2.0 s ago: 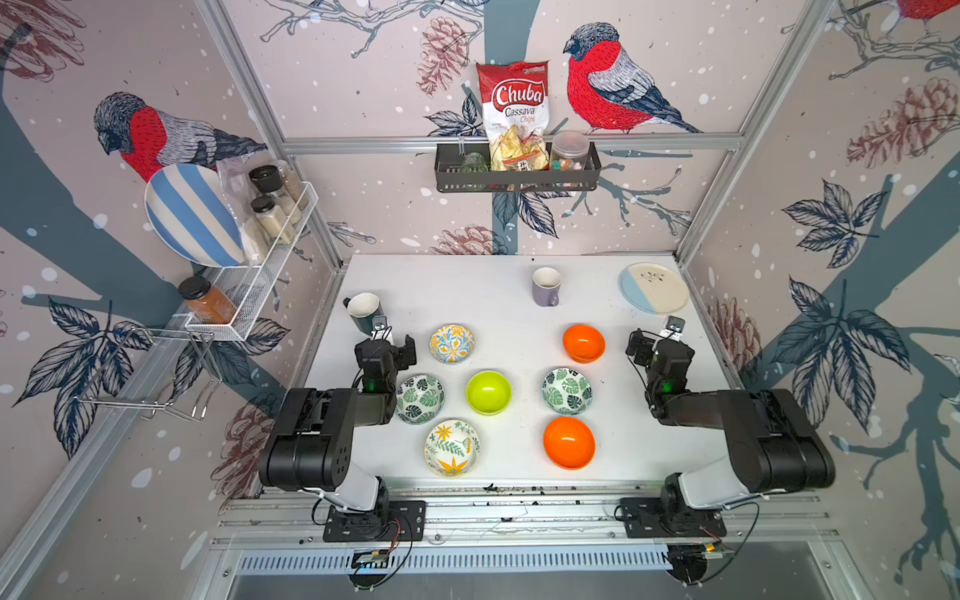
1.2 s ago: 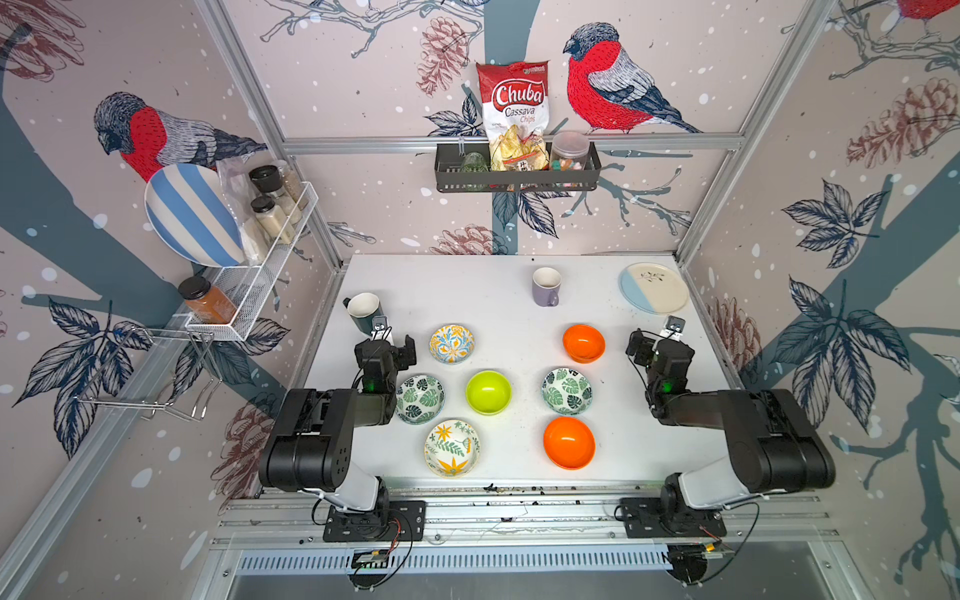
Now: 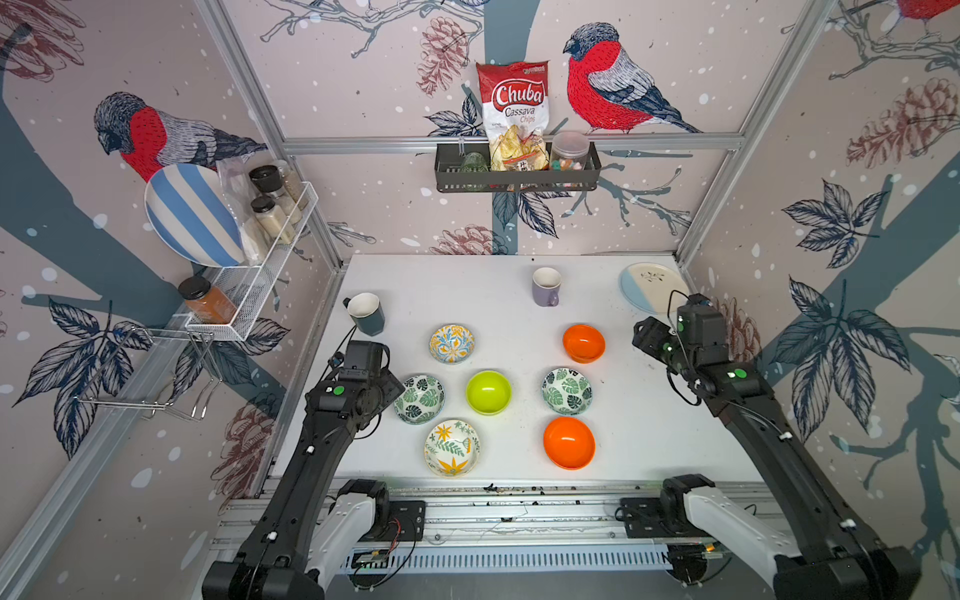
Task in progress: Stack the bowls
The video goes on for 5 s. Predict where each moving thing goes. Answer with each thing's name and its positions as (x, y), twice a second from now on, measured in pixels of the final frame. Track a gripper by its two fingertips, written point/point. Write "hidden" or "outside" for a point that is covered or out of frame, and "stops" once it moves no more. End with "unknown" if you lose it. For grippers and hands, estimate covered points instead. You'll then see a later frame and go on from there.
green leaf-patterned bowl: (418, 397) (418, 397) (419, 397) (419, 394) (428, 380) (470, 371) (494, 378) (497, 378) (499, 377) (518, 362) (562, 348)
robot's left gripper: (369, 408)/(393, 386) (387, 425)/(401, 411) (399, 419)/(407, 413) (404, 413)/(404, 412) (398, 385)/(399, 385) (448, 378)/(449, 378) (473, 381)/(474, 381) (473, 380)/(474, 380) (472, 384)/(474, 383) (450, 377)/(480, 369) (427, 387)/(456, 377)
robot's right gripper: (637, 326)/(662, 340) (625, 338)/(651, 350) (624, 340)/(650, 351) (624, 341)/(649, 352) (619, 338)/(643, 348) (561, 339)/(583, 341) (521, 365)/(535, 366) (516, 373)/(523, 374) (520, 376)/(521, 376) (536, 359)/(537, 359) (588, 352)/(589, 353)

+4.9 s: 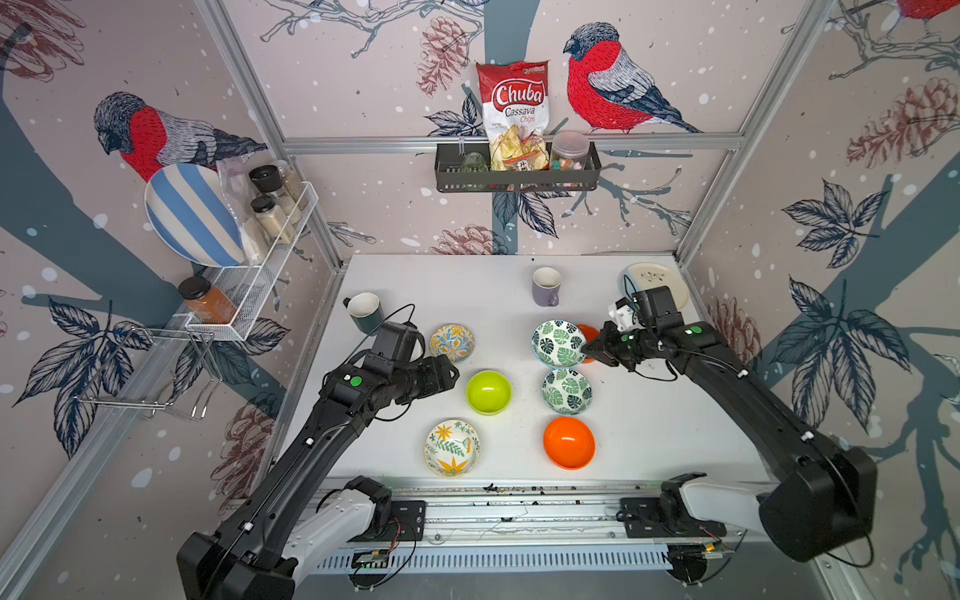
green leaf-patterned bowl: (558, 343) (570, 361) (568, 376) (567, 382) stops
robot's right gripper: (582, 350)/(583, 351) (594, 367)/(594, 368) (592, 382)/(593, 383) (591, 387)/(591, 388) stops

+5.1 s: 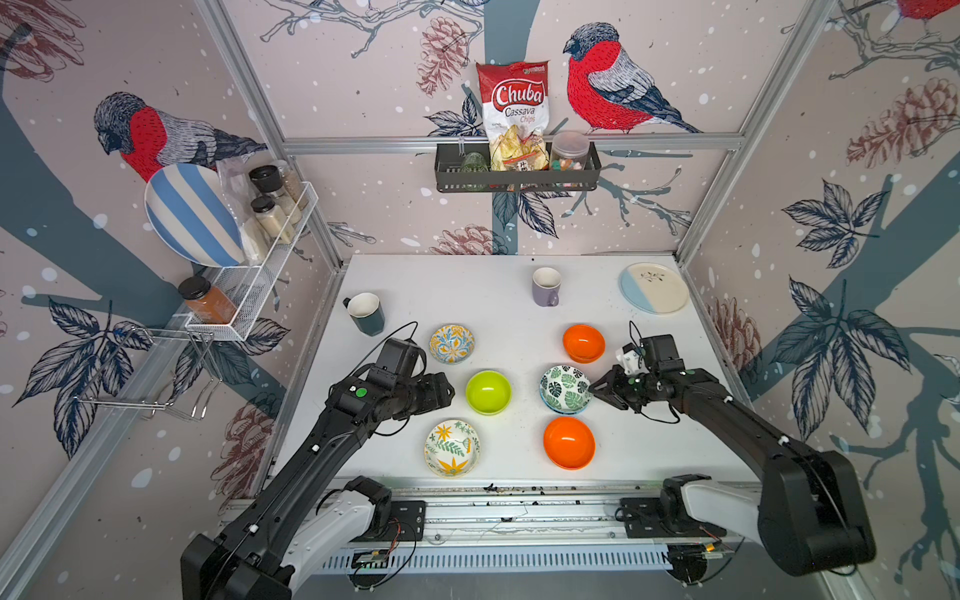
white bowl with yellow flowers: (451, 447) (451, 447) (451, 447) (451, 447) (451, 447) (451, 446) (449, 439) (460, 414) (497, 384) (509, 381) (511, 382)
robot's left gripper: (424, 401)/(453, 392) (425, 401)/(454, 393) (425, 401)/(453, 393) (410, 427)/(435, 415) (415, 450)/(430, 442) (425, 453)/(432, 449) (429, 447)/(430, 447) (429, 422)/(430, 422) (472, 385)/(473, 384) (489, 379)/(490, 379) (488, 380)/(489, 380)
robot's right gripper: (589, 390)/(595, 394) (590, 390)/(595, 394) (590, 390)/(595, 394) (591, 384)/(598, 389) (589, 385)/(596, 391) (588, 387)/(594, 393) (587, 388)/(594, 394) (582, 373)/(591, 378) (547, 357)/(561, 362) (530, 375)/(541, 377) (530, 379)/(537, 380)

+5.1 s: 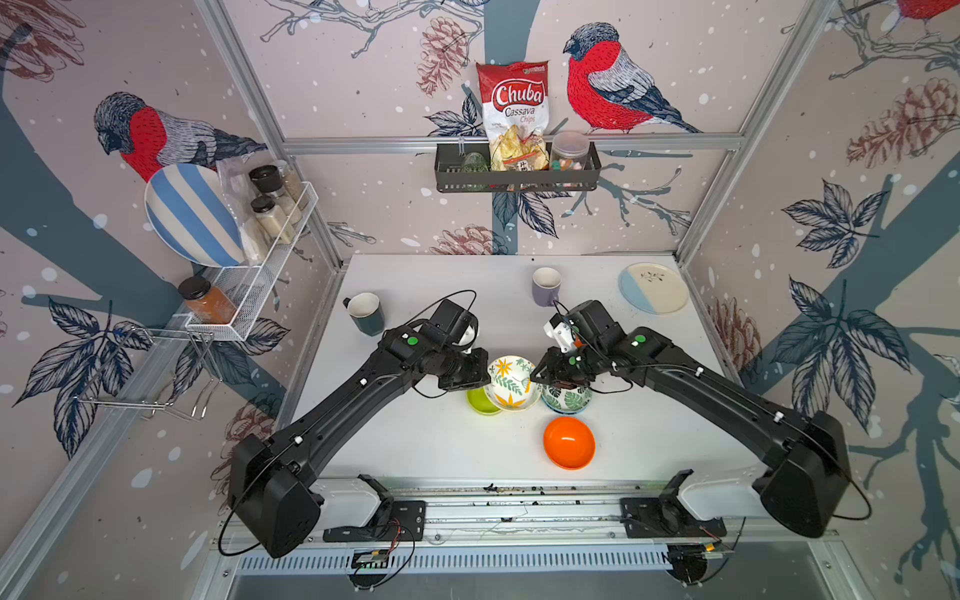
white bowl with yellow flowers: (511, 382) (510, 384) (510, 384) (523, 369) (560, 363) (566, 375) (566, 378) stops
robot's left gripper: (488, 381)/(489, 380) (487, 383)/(488, 382) (486, 383)/(487, 383) (475, 382)/(499, 378) (438, 392)/(461, 387) (430, 402)/(454, 396) stops
robot's right gripper: (531, 378)/(538, 379) (534, 378)/(538, 379) (533, 383)/(535, 383) (546, 371)/(546, 371) (584, 366)/(585, 367) (591, 380)/(591, 380) (590, 382)/(590, 383) stops

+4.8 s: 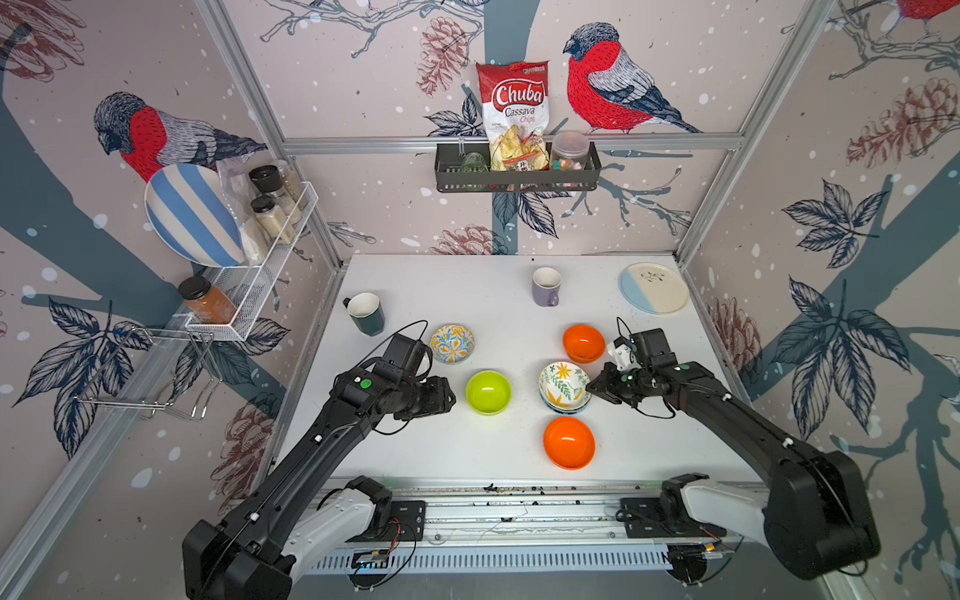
robot's left gripper: (430, 405)/(454, 400) (430, 405)/(455, 400) (431, 405)/(455, 400) (431, 406)/(455, 400) (431, 406)/(455, 400) (431, 406)/(455, 401) (431, 406)/(455, 400) (423, 395)/(447, 387) (425, 361)/(440, 353) stops
robot's right gripper: (587, 389)/(588, 389) (587, 389)/(588, 389) (588, 391)/(589, 391) (588, 390)/(588, 391) (587, 391)/(588, 391) (586, 389)/(589, 391) (587, 387)/(591, 390) (610, 373)/(623, 383) (613, 370)/(636, 386) stops

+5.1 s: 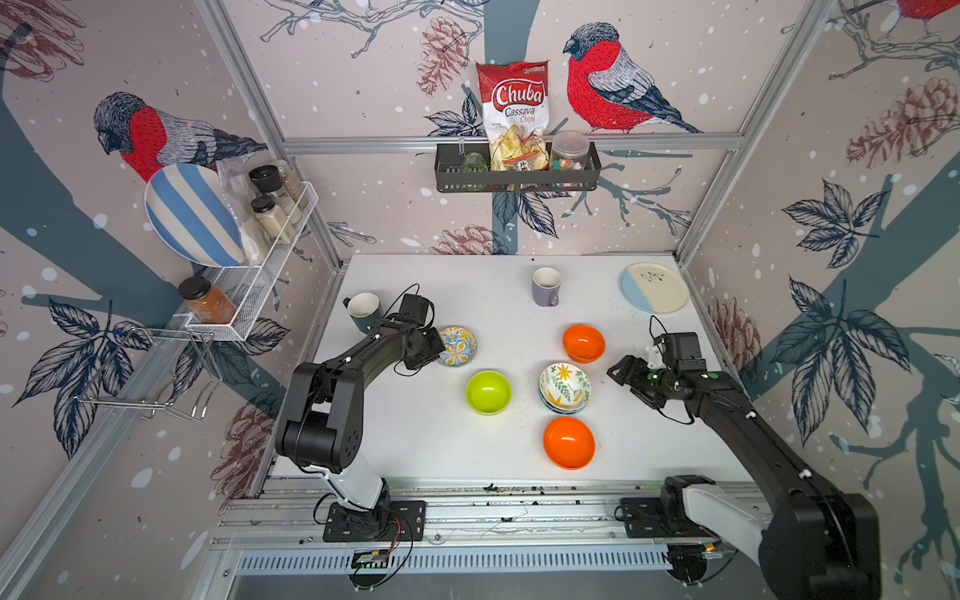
blue and yellow patterned bowl: (454, 346) (454, 346) (475, 365) (496, 381) (506, 389) (507, 390) (512, 381) (553, 354) (561, 359) (563, 369) (564, 378)
robot's left gripper: (435, 356)/(436, 355) (433, 352)/(434, 352) (448, 366)/(449, 365) (476, 384)/(477, 384) (484, 386)/(485, 386) (484, 387)/(485, 387) (449, 373)/(483, 367) (406, 379)/(442, 369) (403, 392)/(438, 381) stops
robot's right gripper: (609, 373)/(630, 389) (610, 368)/(632, 384) (583, 360)/(605, 368) (538, 377)/(555, 379) (532, 385)/(539, 386) (531, 389)/(533, 389) (535, 384)/(536, 385) (576, 356)/(577, 356) (589, 376)/(590, 376) (588, 382)/(589, 382) (587, 383)/(588, 384)

